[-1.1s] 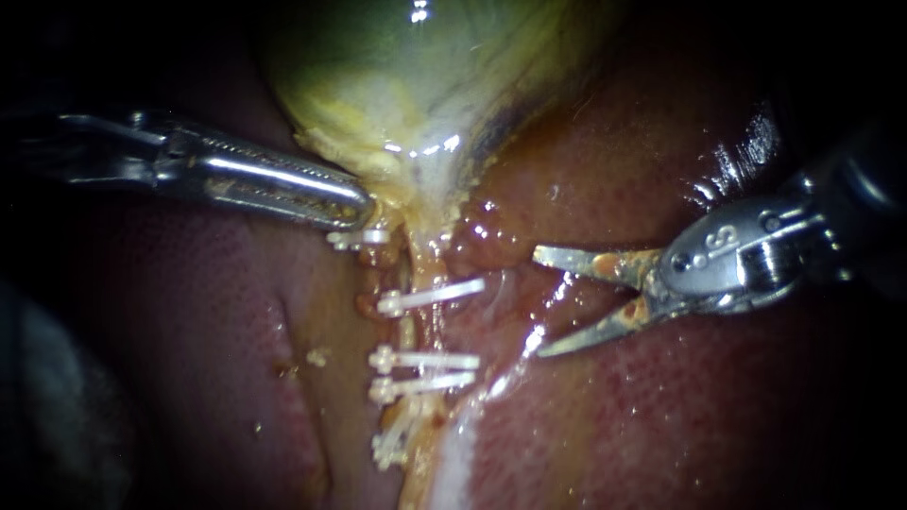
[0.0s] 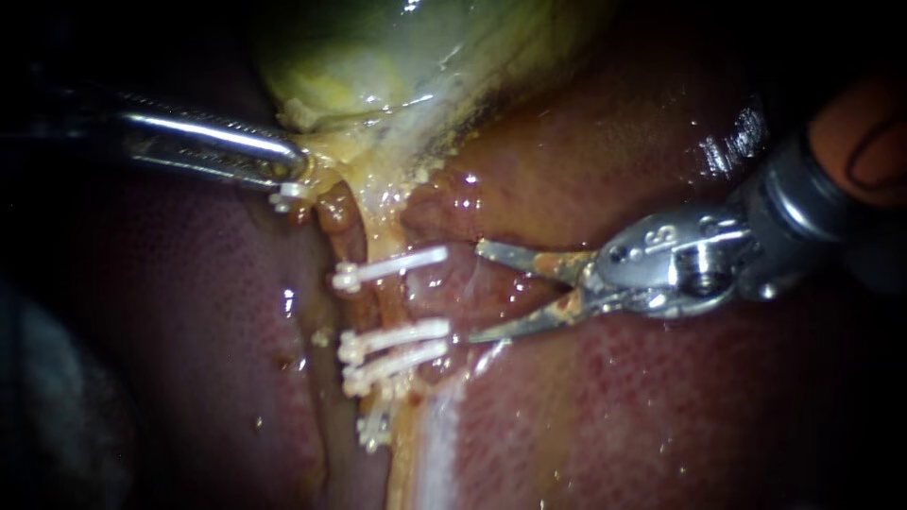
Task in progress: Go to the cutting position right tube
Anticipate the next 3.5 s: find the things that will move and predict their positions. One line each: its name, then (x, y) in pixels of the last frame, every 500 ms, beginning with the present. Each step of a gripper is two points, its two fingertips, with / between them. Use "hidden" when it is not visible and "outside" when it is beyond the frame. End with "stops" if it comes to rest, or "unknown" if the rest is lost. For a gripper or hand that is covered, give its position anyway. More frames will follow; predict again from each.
right gripper: (478, 246)/(466, 339) (428, 256)/(419, 341) (396, 265)/(387, 343) (390, 271)/(376, 343) (405, 278)/(390, 347) (390, 287)/(360, 354) (373, 296)/(326, 357) (356, 305)/(292, 358)

